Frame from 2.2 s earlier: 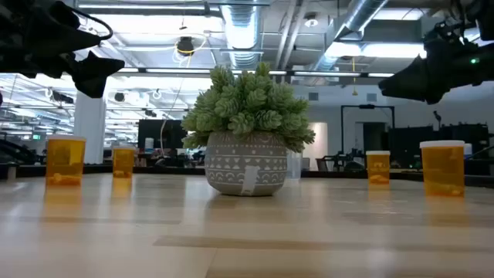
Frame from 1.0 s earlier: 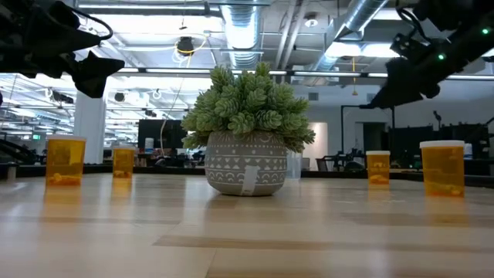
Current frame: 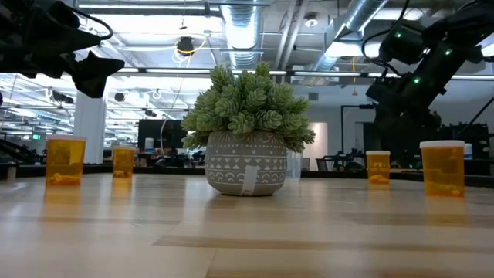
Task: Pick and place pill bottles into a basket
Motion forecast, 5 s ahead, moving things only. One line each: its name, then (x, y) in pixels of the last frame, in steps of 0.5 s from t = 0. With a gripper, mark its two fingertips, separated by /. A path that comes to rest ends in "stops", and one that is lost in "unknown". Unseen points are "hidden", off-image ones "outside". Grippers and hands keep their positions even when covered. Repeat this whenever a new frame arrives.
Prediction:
robot's right gripper: (373, 142)/(385, 147) (362, 125)/(371, 134) (335, 70)/(339, 79) (336, 72)/(337, 75) (342, 78)/(346, 89) (356, 104)/(369, 115) (368, 124)/(384, 128) (373, 131)/(386, 135) (372, 140)/(383, 143) stops

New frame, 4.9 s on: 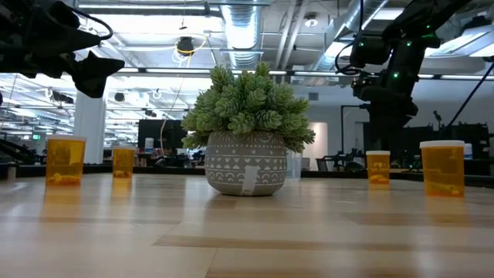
orange pill bottle: (378, 168) (378, 168) (378, 168) (375, 166) (370, 162) (338, 129) (304, 94) hidden hidden hidden hidden
robot's right gripper: (374, 141)/(384, 143) (374, 142)/(384, 144) (373, 162)/(381, 162) (374, 162)/(378, 163) (371, 161)/(376, 161) (333, 124)/(339, 127) (298, 80)/(304, 86) (282, 97)/(287, 103) (281, 119)/(285, 122) (284, 125)/(288, 128) (284, 125)/(288, 128)

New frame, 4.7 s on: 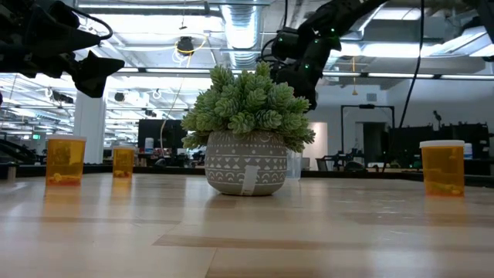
orange pill bottle: hidden hidden hidden hidden hidden (296, 146) (294, 157) (293, 164) stops
robot's right gripper: (284, 124)/(287, 128) (286, 125)/(290, 129) (288, 126)/(294, 130) (294, 130)/(299, 135) (295, 140)/(300, 144) (290, 138)/(295, 142) (292, 140)/(297, 143) (294, 136)/(298, 139) (293, 82)/(295, 87) (342, 58)/(339, 69) (423, 59)/(398, 73)

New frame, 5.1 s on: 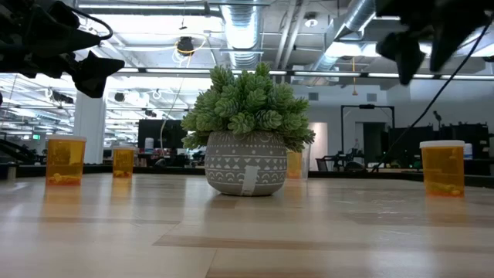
orange pill bottle: (443, 168) (443, 168) (443, 168) (443, 168) (445, 168) (414, 153) (353, 113) (296, 73) hidden hidden hidden
robot's right gripper: (436, 71)/(408, 84) (446, 100)/(416, 110) (466, 119)/(432, 128) (467, 149)/(432, 153) (461, 150)/(434, 153) (446, 147)/(422, 150) (355, 96)/(345, 103) (293, 69)/(293, 73) (281, 101)/(283, 102) (283, 113)/(286, 115) (288, 123)/(291, 125)

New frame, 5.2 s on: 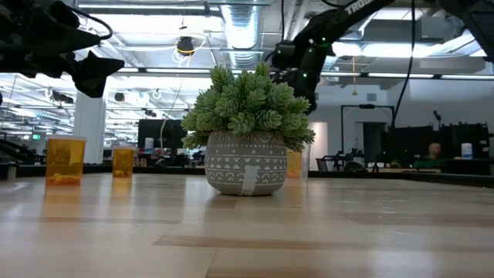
robot's right gripper: (288, 130)/(291, 132) (290, 142)/(293, 143) (290, 145)/(293, 147) (288, 144)/(291, 146) (288, 145)/(292, 147) (285, 142)/(289, 143) (273, 98)/(276, 104) (306, 46)/(300, 59) outside/(339, 14) outside outside/(470, 25)

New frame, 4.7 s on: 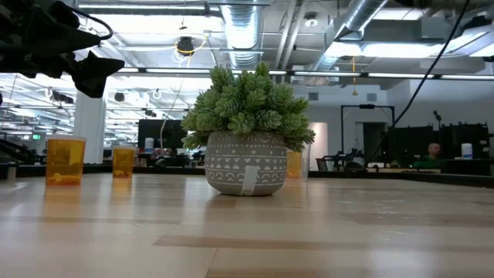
orange pill bottle: hidden hidden hidden hidden hidden hidden (492, 168) (427, 130) (358, 92) (288, 64) (274, 86)
robot's right gripper: outside/(427, 5) outside outside outside outside outside outside/(489, 128) (459, 126)/(418, 132) (377, 61)/(360, 74) (292, 42)/(293, 51) (269, 82)/(274, 87)

